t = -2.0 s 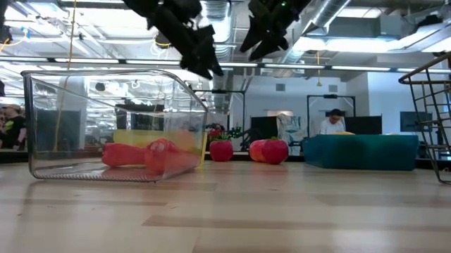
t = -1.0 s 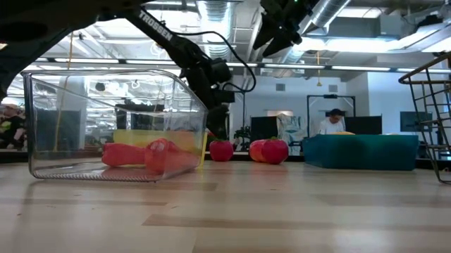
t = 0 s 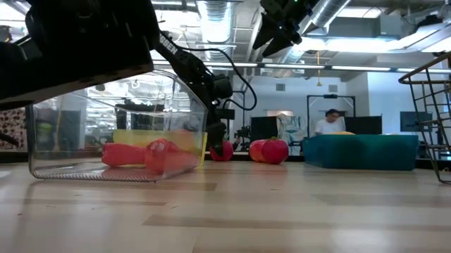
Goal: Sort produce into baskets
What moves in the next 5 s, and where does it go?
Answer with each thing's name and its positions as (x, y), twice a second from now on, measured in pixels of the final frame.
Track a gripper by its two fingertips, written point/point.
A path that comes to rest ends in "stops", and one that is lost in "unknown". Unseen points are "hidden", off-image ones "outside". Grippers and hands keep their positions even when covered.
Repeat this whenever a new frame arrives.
red tomato: (221, 150) (222, 149) (228, 108) (228, 56) (247, 39) (265, 32) (268, 30) (269, 31) (265, 38) (258, 47) (257, 48)
robot's left gripper: (215, 151)/(220, 156) (217, 151)/(221, 154) (224, 115)/(228, 115) (226, 66)/(228, 56) (248, 52)/(245, 36) (267, 42)/(267, 33) (268, 41)/(269, 34) (270, 38)/(273, 34) (265, 44)/(269, 42) (258, 53)/(261, 53) (256, 54)/(259, 56)
robot's right gripper: (253, 48)/(262, 56) (260, 54)/(268, 62) (268, 54)/(274, 62) (285, 49)/(282, 55) (293, 30)/(293, 40) (280, 28)/(286, 47) (276, 4)/(280, 32) (275, 6)/(280, 34) (263, 19)/(269, 45) (256, 30)/(263, 55) (256, 30)/(263, 55)

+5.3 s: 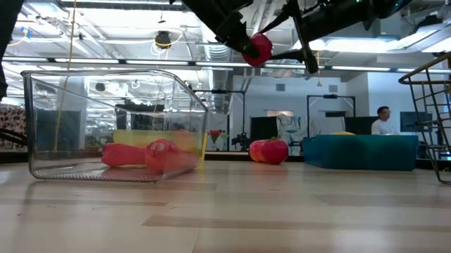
red tomato: (256, 49) (256, 49) (256, 49) (256, 49) (255, 49) (256, 53) (258, 57) (268, 48) (302, 20) (335, 1) hidden
robot's left gripper: (255, 55)/(258, 57) (255, 55)/(258, 57) (255, 54)/(258, 56) (256, 53)/(258, 56) (259, 49)/(261, 53) (253, 51)/(257, 57) (253, 51)/(257, 57) (244, 38)/(247, 43) (230, 46)/(232, 49) (231, 47)/(234, 47) (232, 47)/(236, 45)
robot's right gripper: (256, 31)/(263, 55) (256, 31)/(263, 55) (256, 31)/(264, 55) (256, 31)/(264, 55) (256, 30)/(263, 55) (258, 36)/(266, 59) (259, 40)/(267, 63) (267, 34)/(274, 56) outside/(301, 26) outside outside

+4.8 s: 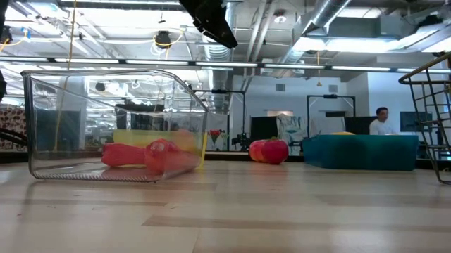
robot's left gripper: (231, 47)/(234, 47) (234, 46)/(237, 43) (237, 42)/(242, 38) (257, 64)/(265, 62) (265, 103)/(280, 102) (267, 122)/(284, 118) (266, 123)/(286, 113) (258, 129)/(280, 119) (269, 106)/(288, 96) (246, 87)/(261, 82) (242, 80)/(254, 73)
robot's right gripper: outside outside outside outside outside outside/(434, 7) outside/(391, 27) outside/(363, 24) outside/(303, 21) (292, 18)/(295, 50) (277, 86)/(289, 98)

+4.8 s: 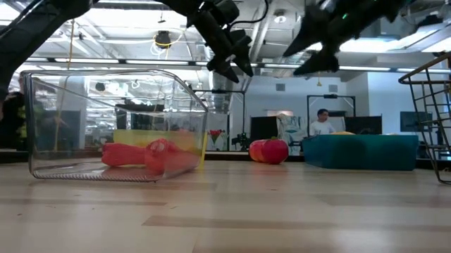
robot's left gripper: (238, 82)/(251, 76) (237, 70)/(249, 63) (209, 50)/(219, 42) (162, 63)/(172, 55) (138, 70)/(148, 58) stops
robot's right gripper: (282, 55)/(292, 72) (265, 111)/(279, 118) (262, 125)/(277, 127) (264, 136)/(279, 135) (265, 136)/(282, 136) (264, 136)/(282, 136) (265, 141)/(284, 140) (265, 142)/(283, 141) (265, 133)/(281, 130) (269, 144)/(285, 140) (272, 151)/(286, 145)

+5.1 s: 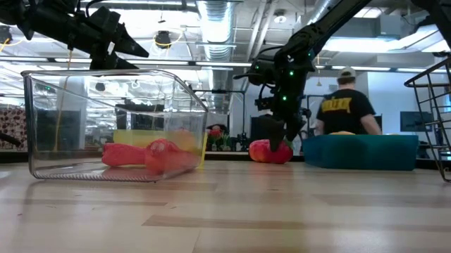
red tomato: (279, 151) (279, 151) (269, 126) (264, 79) (325, 37) (434, 39) hidden hidden hidden hidden hidden
robot's left gripper: (139, 69)/(148, 56) (139, 70)/(148, 57) (135, 60)/(141, 48) (127, 60)/(127, 45) (132, 65)/(129, 49) (130, 75)/(131, 64) (130, 79)/(130, 69) stops
robot's right gripper: (272, 151)/(286, 145) (274, 150)/(285, 145) (265, 123)/(275, 120) (260, 73)/(270, 79) (321, 27)/(327, 41) (441, 15)/(429, 36) outside outside outside (351, 26)/(341, 48) (252, 58)/(266, 69)

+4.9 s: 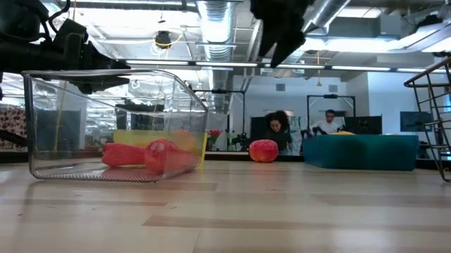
robot's left gripper: (129, 81)/(130, 72) (127, 93)/(127, 86) stops
robot's right gripper: (261, 55)/(271, 67) (249, 66)/(265, 75) (252, 70)/(268, 78) (247, 68)/(263, 78) (245, 109)/(263, 116) (244, 125)/(262, 132) (238, 120)/(258, 128) (243, 122)/(266, 124) (247, 126)/(272, 128) (248, 139)/(273, 141) (250, 139)/(275, 141)

